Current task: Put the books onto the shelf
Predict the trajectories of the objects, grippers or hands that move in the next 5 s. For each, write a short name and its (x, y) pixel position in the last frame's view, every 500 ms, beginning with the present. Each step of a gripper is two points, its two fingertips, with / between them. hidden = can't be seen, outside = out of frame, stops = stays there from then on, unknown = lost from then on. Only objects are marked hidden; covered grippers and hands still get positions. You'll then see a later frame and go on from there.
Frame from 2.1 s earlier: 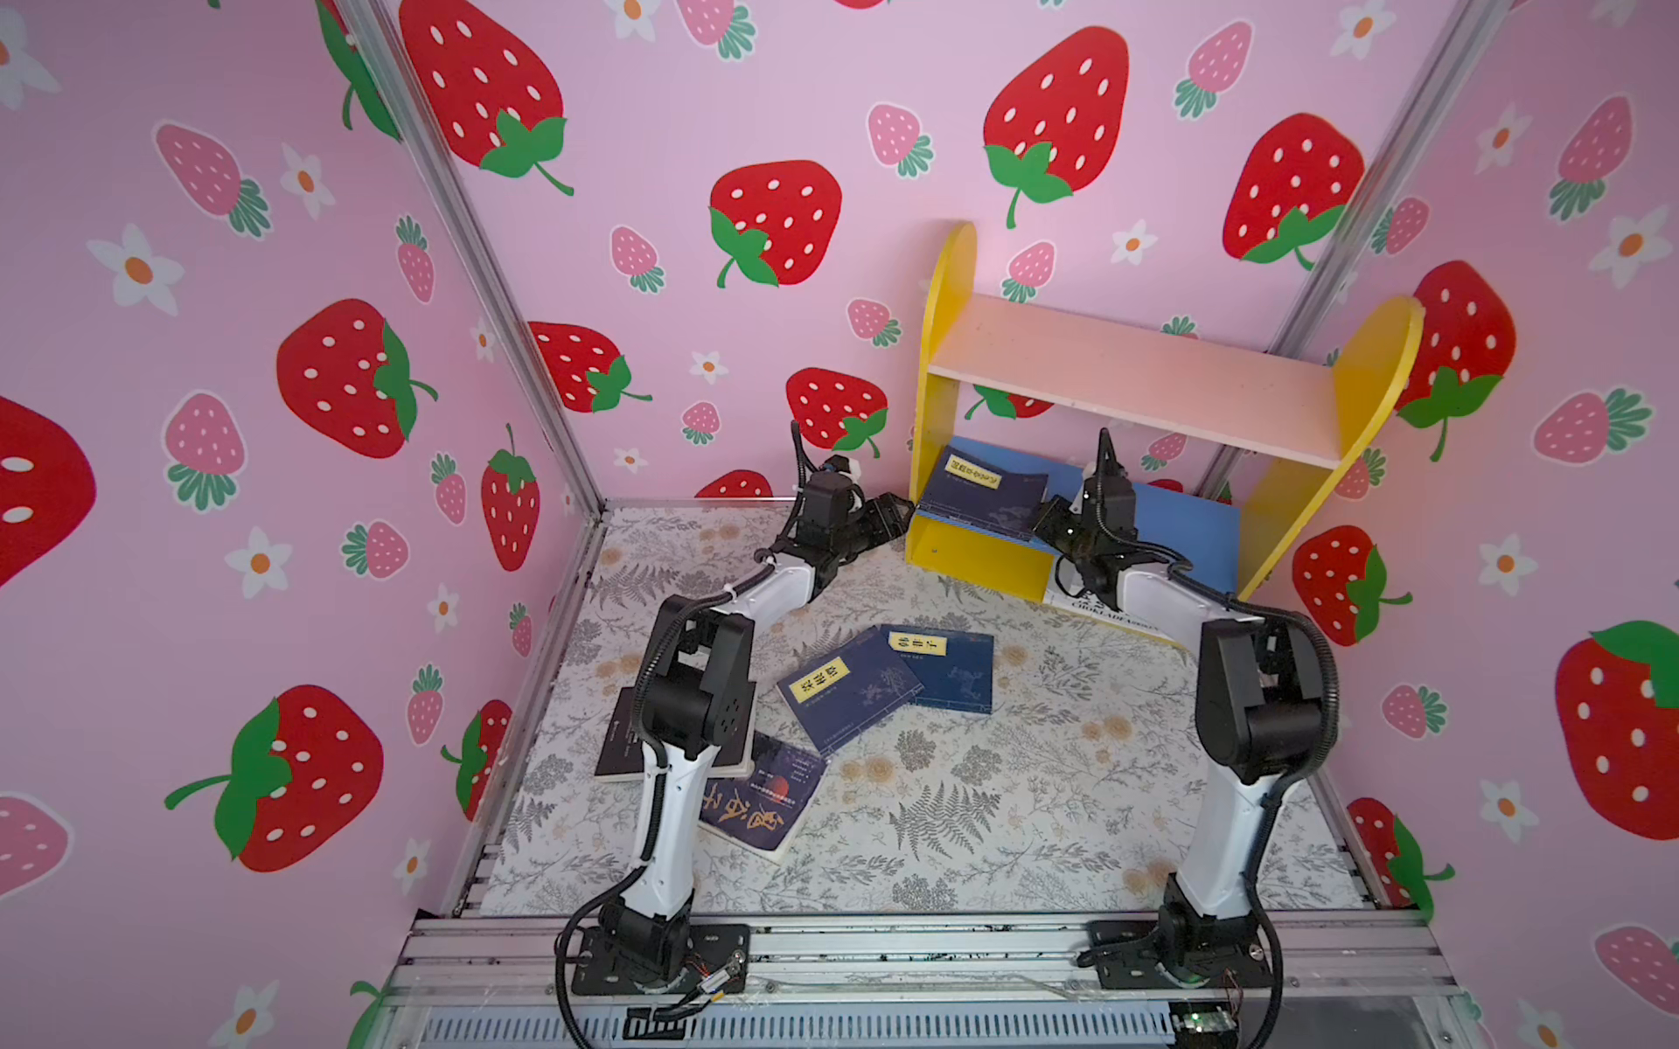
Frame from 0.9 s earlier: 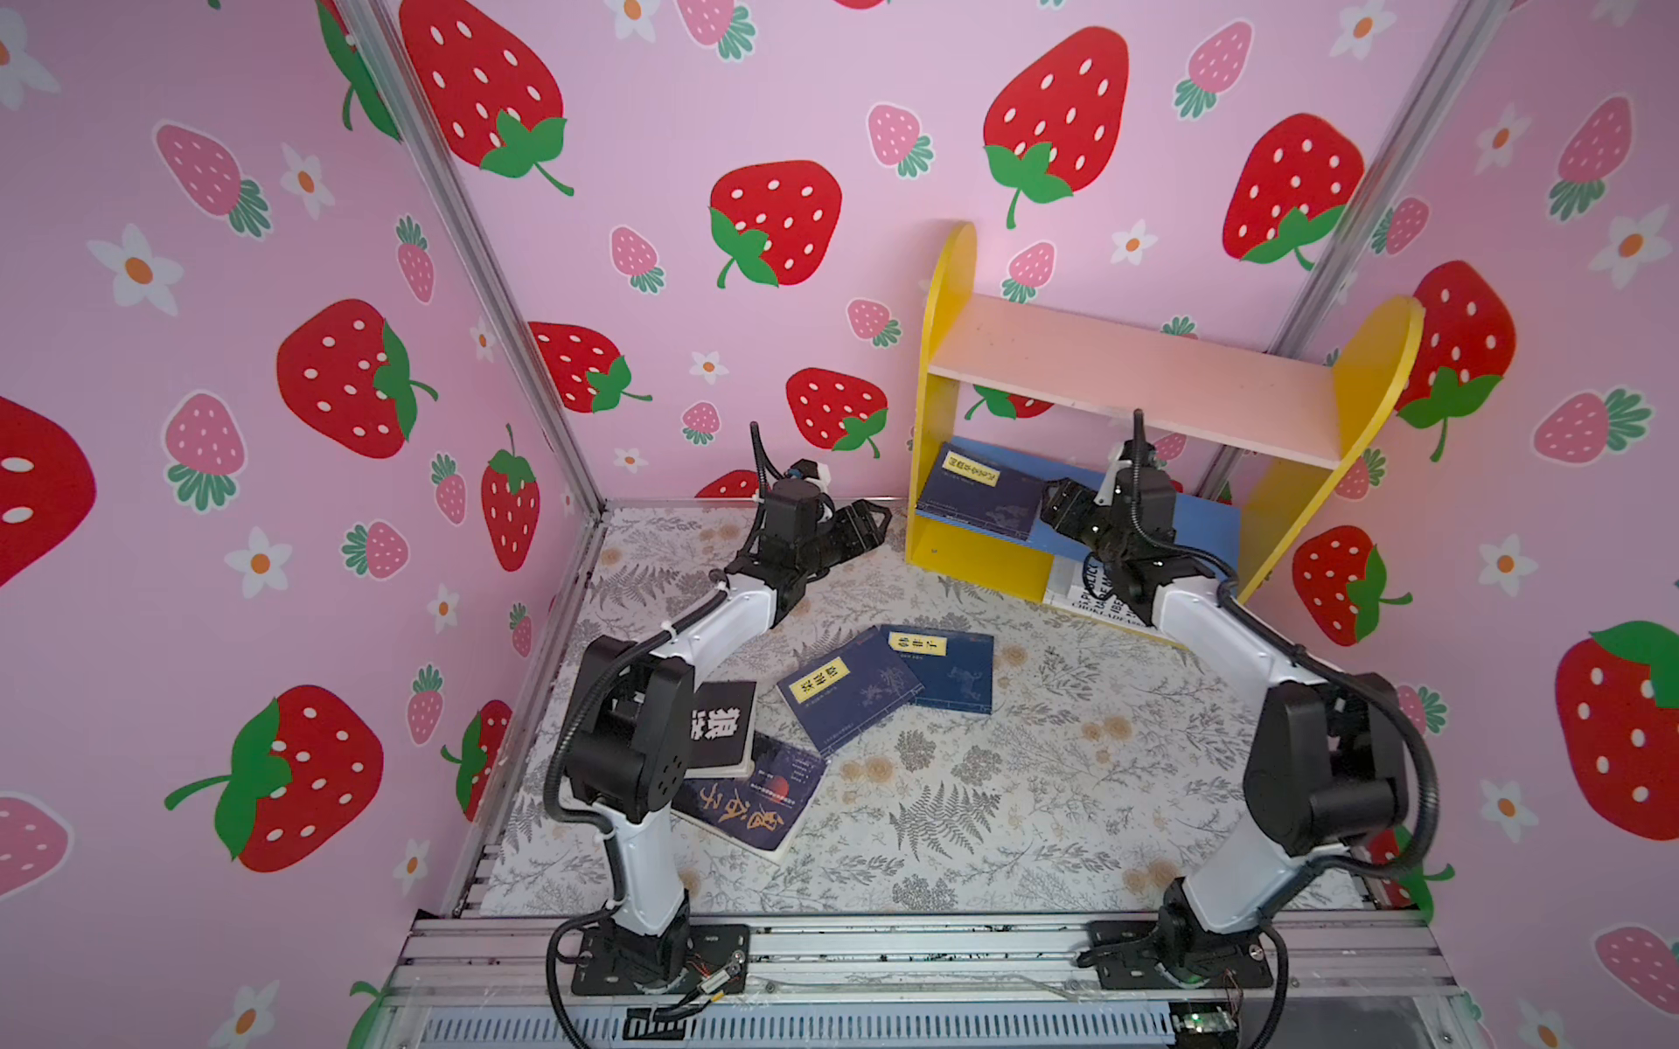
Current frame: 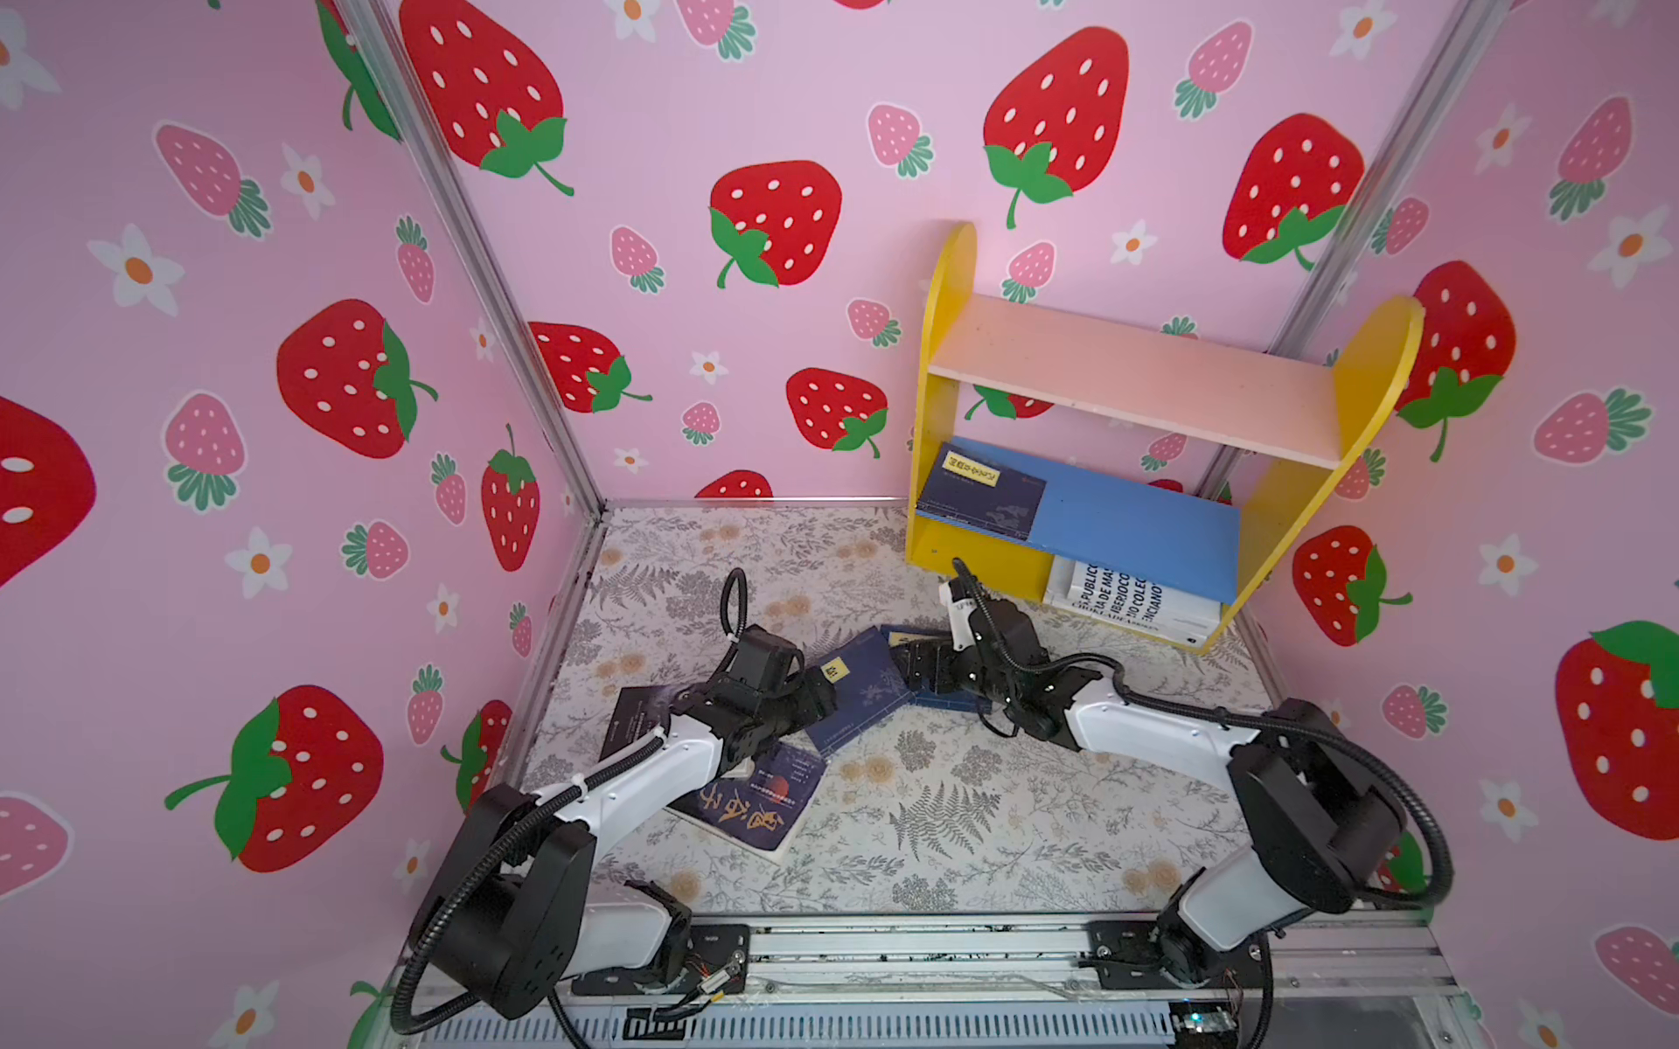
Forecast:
indigo book with yellow label: (850, 690) (850, 690) (849, 680) (848, 671) (847, 669) (847, 669) (845, 669) (916, 572) (934, 590) (953, 609) (974, 623)
robot's left gripper: (785, 714)/(831, 691) (792, 716)/(831, 692) (808, 682)/(827, 668) (807, 675)/(841, 651) (825, 654)/(850, 637) (832, 650)/(843, 643) (833, 647)/(836, 645) (869, 548)/(871, 547) (899, 543)/(900, 542) (902, 580)/(904, 578) (916, 591)/(917, 590)
robot's right gripper: (894, 650)/(945, 644) (882, 668)/(917, 667) (883, 663)/(904, 661) (884, 660)/(904, 658) (884, 658)/(901, 657) (884, 659)/(900, 659) (922, 631)/(956, 634) (976, 642)/(982, 654) (1008, 630)/(994, 625) (1010, 615)/(998, 620) (1008, 618)/(1006, 619)

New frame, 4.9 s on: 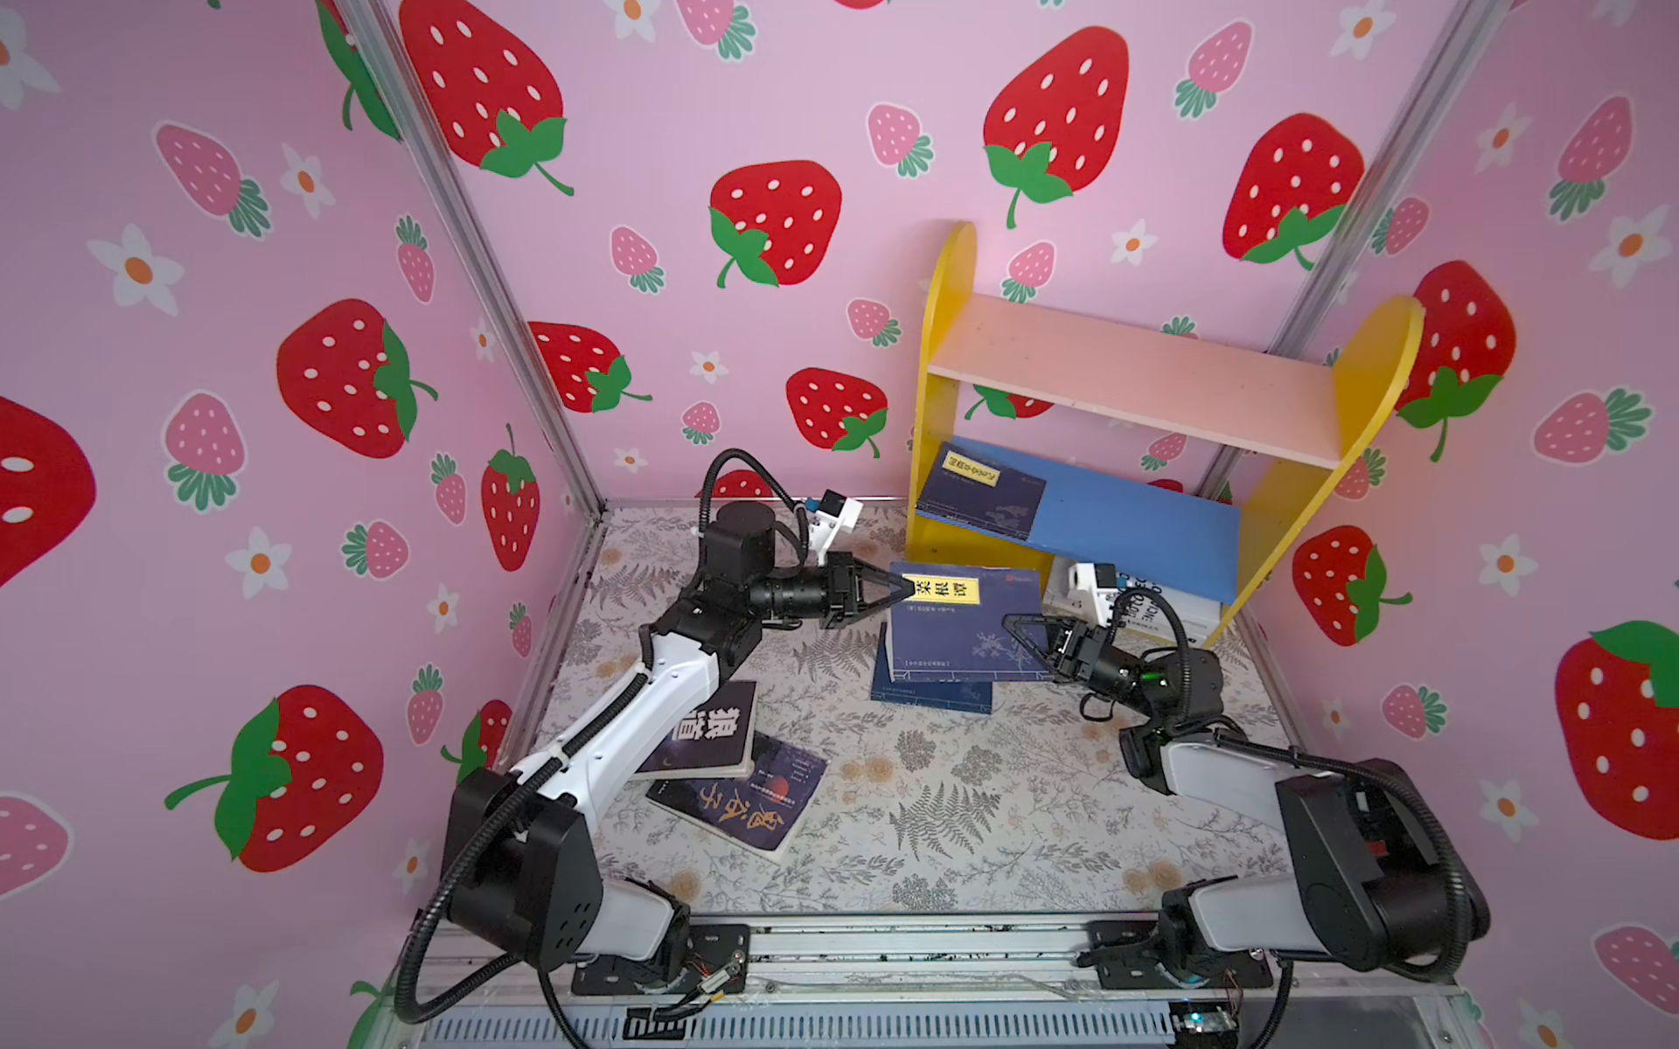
indigo book with yellow label: (968, 624) (999, 620) (1038, 608) (1052, 608) (1078, 593) (1089, 577) (1060, 538) (1017, 494) (997, 477) stops
robot's left gripper: (912, 591)/(913, 590) (899, 567)/(918, 551) (870, 593)/(894, 576) (863, 591)/(892, 572) (934, 618)/(965, 597) (1006, 584)/(1026, 563) (1022, 548)/(1025, 544) (991, 494)/(994, 491) (972, 479)/(974, 476) stops
robot's right gripper: (1006, 618)/(1000, 622) (1027, 618)/(1026, 618) (1081, 606)/(1082, 607) (1083, 610)/(1085, 612) (1114, 597)/(1115, 599) (1117, 583)/(1117, 586) (1085, 551)/(1086, 554) (1056, 501)/(1066, 522) (1051, 487)/(1070, 505) (1032, 496)/(1052, 510) (1024, 496)/(1041, 508)

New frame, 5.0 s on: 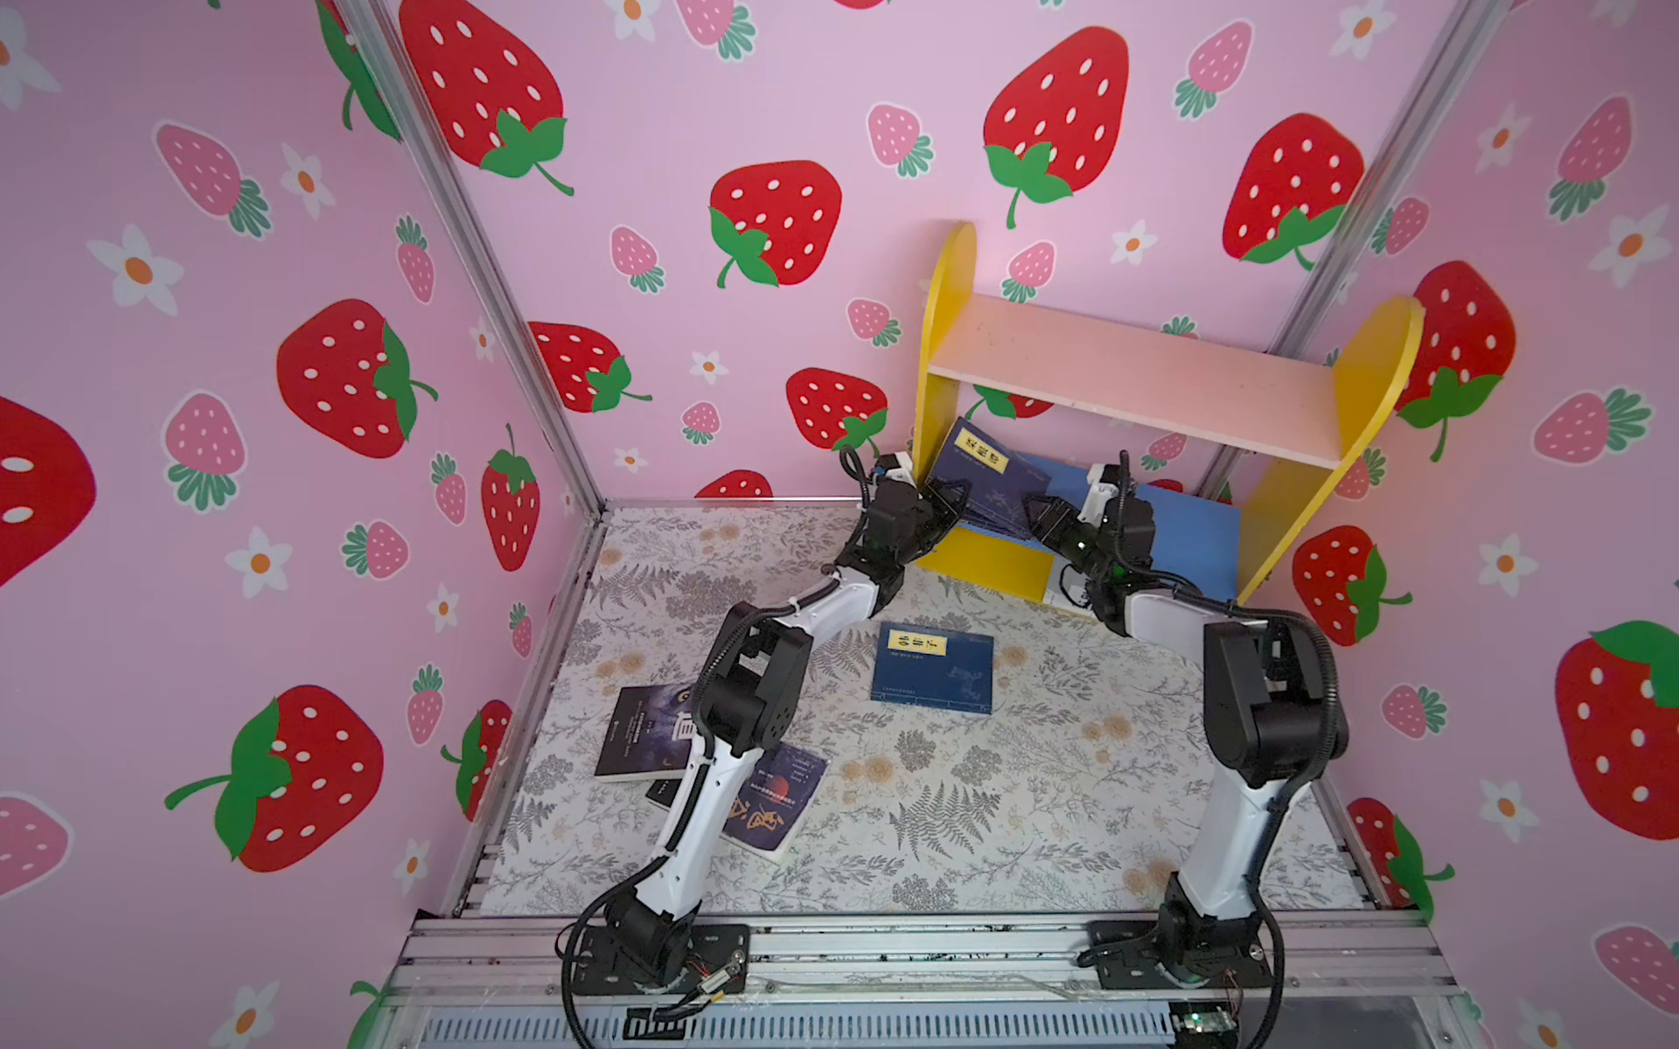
robot's left gripper: (966, 485)/(968, 483) (962, 484)/(965, 481) (963, 486)/(965, 483) (964, 489)/(965, 486) (963, 490)/(965, 487) (950, 501)/(961, 485) (871, 507)/(897, 474) (869, 538)/(909, 521) (879, 534)/(918, 525) (890, 523)/(925, 516) (892, 524)/(927, 518)

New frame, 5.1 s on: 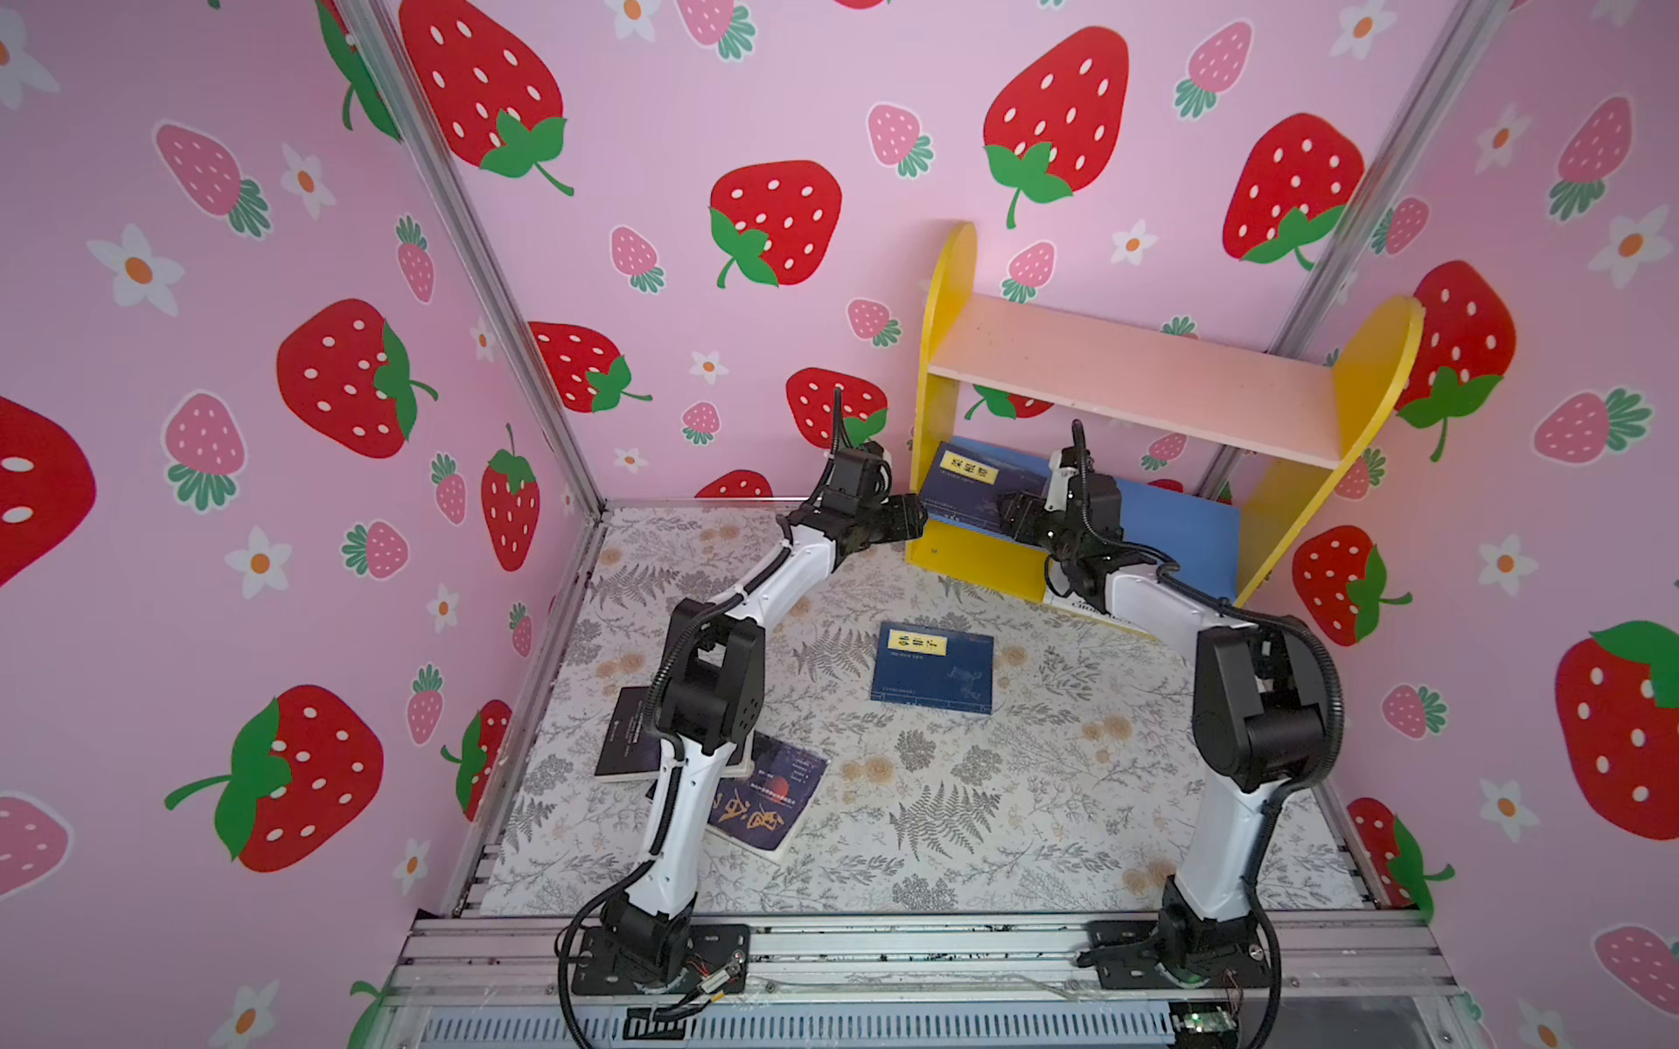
robot's left gripper: (893, 520)/(927, 515) (896, 518)/(923, 514) (901, 507)/(924, 503) (898, 534)/(920, 529) (896, 537)/(925, 532) (861, 602)/(908, 591) (869, 645)/(913, 634) (881, 637)/(911, 626) (907, 606)/(922, 602) (901, 619)/(924, 615) (904, 624)/(909, 623)
robot's right gripper: (998, 498)/(1031, 506) (995, 496)/(1027, 504) (994, 496)/(1026, 504) (993, 503)/(1034, 507) (998, 519)/(1045, 519) (1006, 580)/(1050, 582) (982, 669)/(1012, 674) (970, 674)/(986, 677) stops

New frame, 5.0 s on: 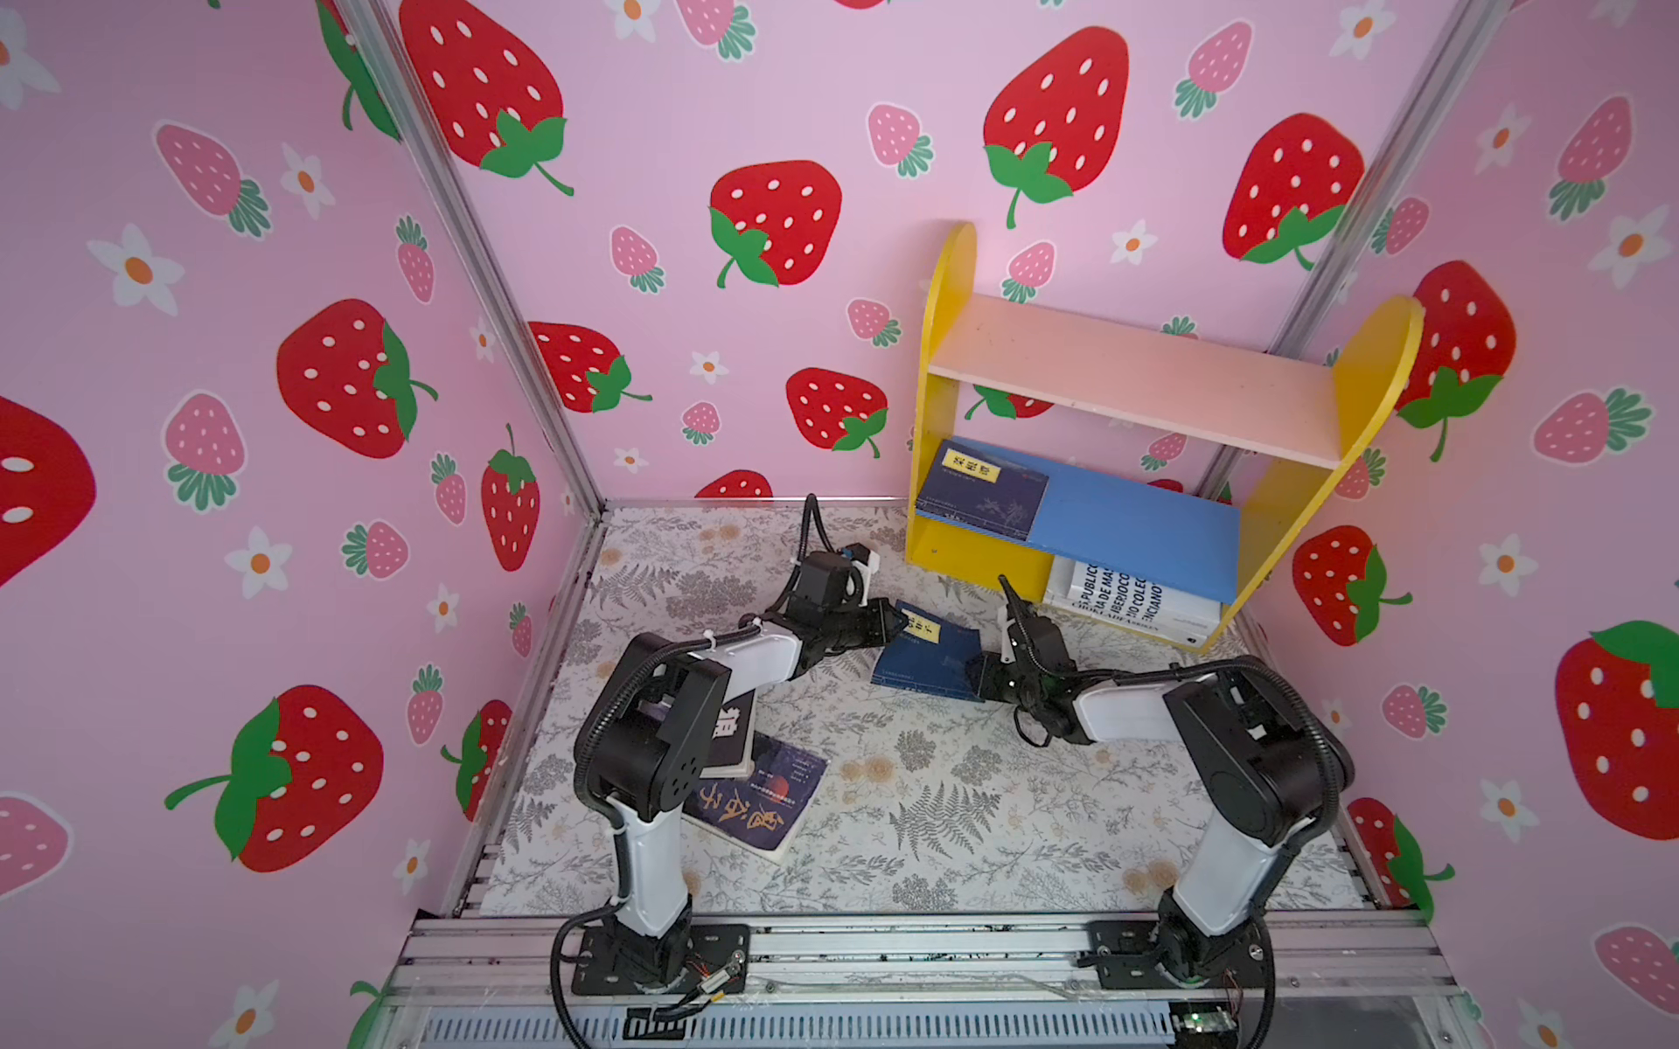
blue book with yellow label: (931, 653) (950, 640) (948, 629) (954, 610) (967, 594) (986, 572) (1000, 519) (1004, 511) (1004, 497) (995, 481) (992, 478)
robot's left gripper: (904, 624)/(909, 623) (909, 610)/(912, 609) (893, 573)/(895, 572) (904, 568)/(906, 568) (919, 545)/(922, 544) (854, 550)/(884, 540) (917, 560)/(942, 549) (953, 526)/(954, 525) (971, 498)/(973, 495) (965, 479)/(967, 477) (966, 476)/(968, 474)
robot's right gripper: (963, 669)/(979, 672) (967, 631)/(1005, 638) (994, 631)/(1011, 629) (995, 635)/(994, 634) (988, 628)/(987, 629) (1008, 606)/(1008, 607) (1017, 557)/(1016, 558) (1014, 552)/(1013, 555) (1043, 529)/(1057, 547) (1045, 512)/(1068, 528) (1035, 504)/(1057, 520)

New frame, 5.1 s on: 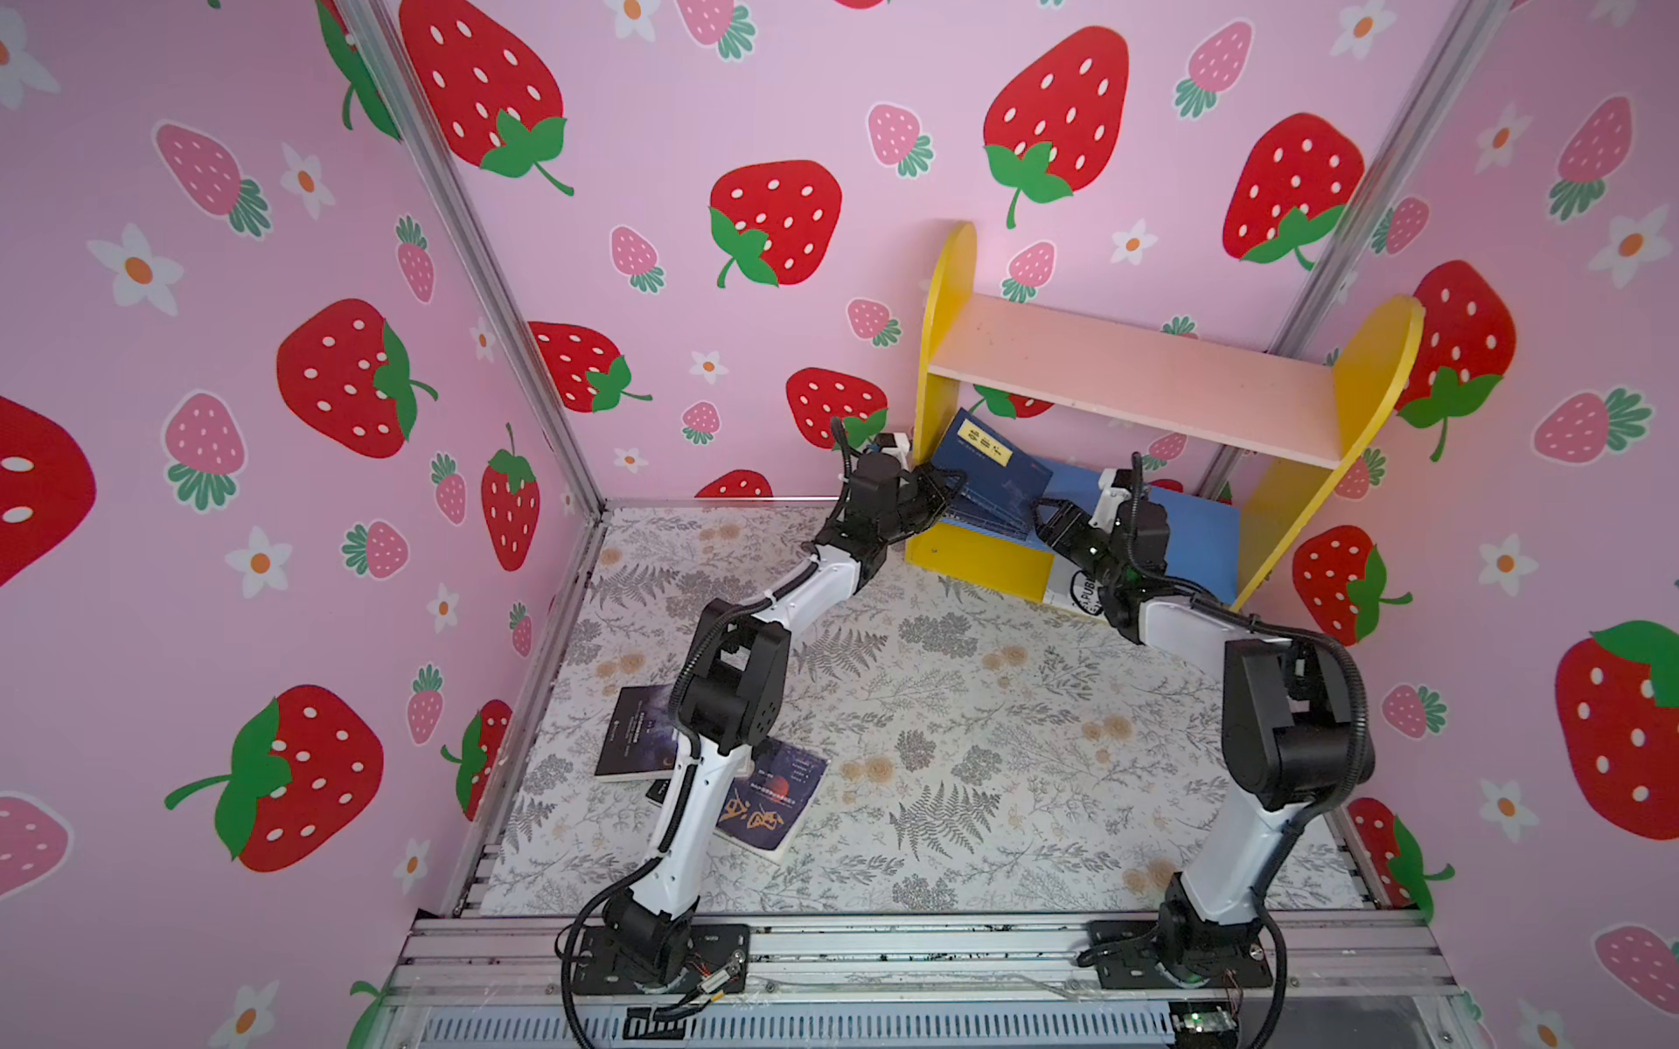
robot's left gripper: (966, 478)/(968, 475) (966, 482)/(968, 480) (965, 485)/(967, 483) (951, 495)/(962, 479) (864, 495)/(881, 475) (895, 527)/(923, 519) (894, 532)/(923, 526) (900, 514)/(925, 507) (900, 524)/(923, 518) (902, 519)/(924, 512) (887, 547)/(911, 538)
robot's right gripper: (1034, 501)/(1055, 517) (1027, 498)/(1045, 512) (1017, 497)/(1037, 509) (1016, 498)/(1036, 509) (1014, 498)/(1036, 508) (994, 490)/(1040, 506) (999, 508)/(1048, 509) (993, 542)/(1035, 536) stops

